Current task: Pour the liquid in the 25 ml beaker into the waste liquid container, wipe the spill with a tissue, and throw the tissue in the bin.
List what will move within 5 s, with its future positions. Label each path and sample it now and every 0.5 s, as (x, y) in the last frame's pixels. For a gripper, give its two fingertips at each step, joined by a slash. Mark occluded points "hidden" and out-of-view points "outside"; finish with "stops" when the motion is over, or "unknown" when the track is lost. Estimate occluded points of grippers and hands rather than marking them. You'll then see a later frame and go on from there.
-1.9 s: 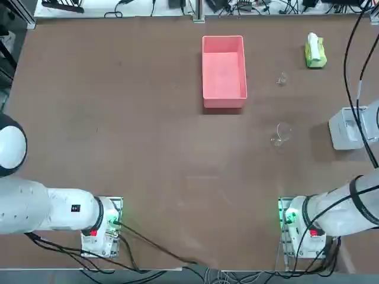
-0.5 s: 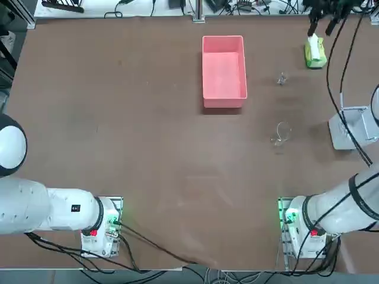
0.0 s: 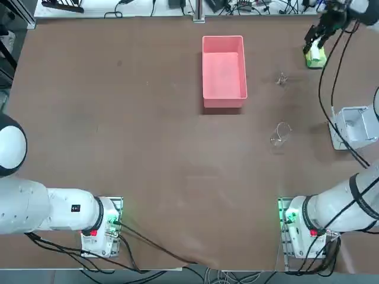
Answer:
right gripper: (305, 52)/(319, 47) (297, 60)/(308, 52) (300, 64)/(309, 59) (300, 69)/(305, 61) (299, 75)/(301, 62) (298, 80)/(297, 64) (296, 80)/(295, 65) (293, 82)/(291, 66) (291, 84)/(289, 69) (290, 84)/(288, 69) (288, 84)/(286, 69)

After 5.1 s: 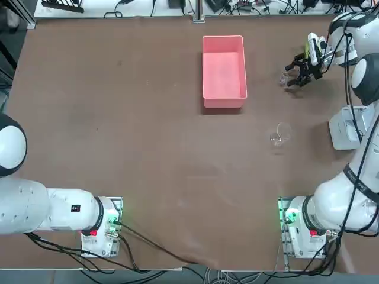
small glass beaker: (282, 79) (282, 79) (282, 79) (282, 79) (282, 79) (282, 78) (282, 78) (281, 76) (277, 71) (272, 62) (269, 56)
right gripper: (288, 84)/(285, 69) (284, 84)/(282, 69) (284, 86)/(281, 70) (283, 86)/(280, 71) (282, 86)/(279, 71) (280, 85)/(278, 72) (278, 83)/(276, 74) (277, 83)/(275, 73) (274, 78)/(272, 69) (269, 70)/(268, 59) (265, 64)/(264, 54)

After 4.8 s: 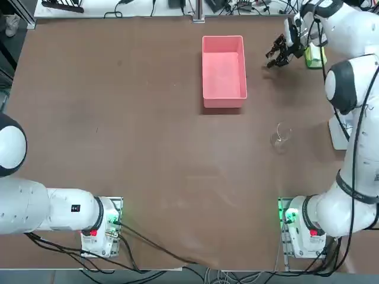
small glass beaker: (271, 59) (267, 53) (263, 49) (261, 45) (261, 40) (257, 38) (256, 36) (256, 35) hidden hidden hidden
right gripper: (268, 66)/(266, 56) (263, 62)/(262, 52) (259, 58)/(258, 48) (257, 55)/(257, 45) (259, 49)/(259, 40) (255, 47)/(255, 38) (255, 45)/(254, 36) (255, 43)/(254, 35) (253, 43)/(252, 35) (248, 47)/(248, 39) (245, 51)/(244, 43)

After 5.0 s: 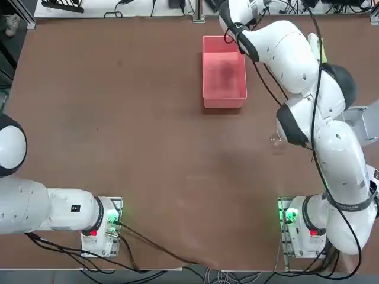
right gripper: (245, 51)/(244, 43) (242, 53)/(241, 45) (239, 55)/(238, 47) (236, 57)/(236, 49) (234, 58)/(233, 50) (232, 58)/(231, 50) (230, 58)/(229, 50) (229, 58)/(228, 50) (229, 58)/(228, 50) (229, 58)/(228, 51) (232, 57)/(231, 49)

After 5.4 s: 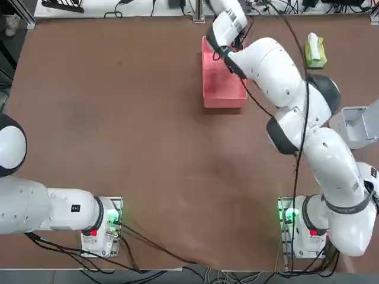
small glass beaker: hidden hidden (257, 32) (270, 27) (272, 26) (268, 25) (266, 32) (263, 40) (272, 50) (274, 62) (275, 65)
right gripper: (236, 54)/(235, 46) (242, 49)/(242, 40) (253, 39)/(253, 31) (265, 35)/(266, 26) (267, 33)/(269, 24) (263, 32)/(265, 22) (262, 39)/(262, 29) (259, 47)/(258, 37) (270, 57)/(268, 47) (272, 67)/(270, 59) (272, 70)/(270, 60)

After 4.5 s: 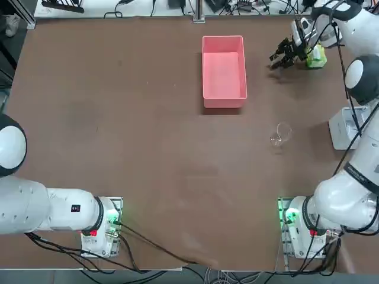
right gripper: (272, 67)/(270, 59) (272, 70)/(270, 60) (273, 73)/(271, 61) (275, 74)/(272, 59) (280, 71)/(277, 56) (289, 66)/(286, 50) (301, 57)/(297, 42) (307, 50)/(305, 36) (307, 43)/(308, 34) (307, 39)/(312, 33) (304, 41)/(317, 37)

